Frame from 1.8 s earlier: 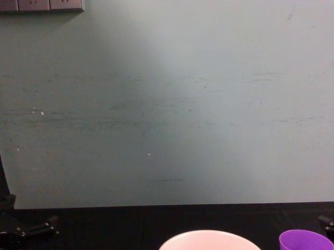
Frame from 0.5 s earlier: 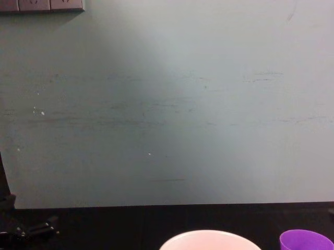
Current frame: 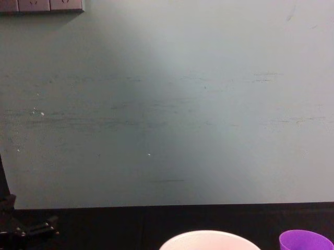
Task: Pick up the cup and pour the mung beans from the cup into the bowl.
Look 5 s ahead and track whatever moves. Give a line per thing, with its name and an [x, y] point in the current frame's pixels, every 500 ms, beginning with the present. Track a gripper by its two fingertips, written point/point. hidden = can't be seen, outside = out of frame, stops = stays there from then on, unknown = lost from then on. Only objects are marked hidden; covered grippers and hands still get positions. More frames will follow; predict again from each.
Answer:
purple plastic cup: [306, 246] [306, 246] [306, 246] [304, 245] [302, 245] [301, 245] [302, 244] [309, 212] [311, 183] [311, 154] [311, 126]
right gripper: outside outside outside outside outside [275, 249]/[303, 238] [275, 249]/[303, 239] [279, 204]/[307, 194] [280, 172]/[307, 164] [280, 142]/[307, 138] [280, 113]/[306, 111]

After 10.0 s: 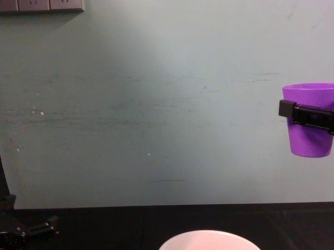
purple plastic cup: [311, 120] [311, 120] [311, 120] [311, 120] [311, 120] [311, 120] [288, 122] [267, 151] [252, 170] [247, 184] [245, 194]
right gripper: [280, 108]/[306, 106] [280, 108]/[306, 106] [280, 108]/[306, 106] [280, 108]/[306, 106] [280, 108]/[306, 106] [280, 108]/[306, 106] [258, 113]/[284, 105] [239, 154]/[261, 129] [232, 188]/[245, 148] [230, 203]/[235, 160] [230, 212]/[228, 170]

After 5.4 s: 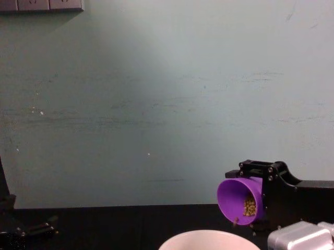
purple plastic cup: [245, 199] [245, 203] [243, 202] [244, 198] [246, 194] [244, 194] [260, 186] [288, 171] [306, 204] [307, 219] [307, 218]
mung beans: [250, 207] [244, 215] [240, 217] hidden hidden hidden hidden hidden hidden hidden hidden
right gripper: [232, 216]/[226, 175] [234, 220]/[224, 180] [235, 219]/[221, 180] [236, 212]/[218, 182] [239, 205]/[214, 185] [239, 203]/[212, 187] [251, 203]/[239, 163] [265, 188]/[282, 144] [278, 201]/[307, 180] [280, 214]/[309, 196] [279, 212]/[308, 195]

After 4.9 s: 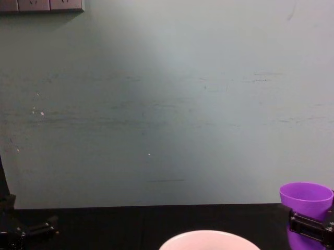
purple plastic cup: [307, 217] [305, 224] [302, 230] [299, 236] [297, 239] [299, 239] [302, 240] stops
right gripper: [279, 210]/[308, 193] [278, 219]/[306, 204] [276, 229]/[304, 214] [273, 240]/[302, 224] [271, 247]/[301, 230] [270, 243]/[303, 221] [281, 219]/[309, 199] [305, 188]/[327, 176] outside outside outside

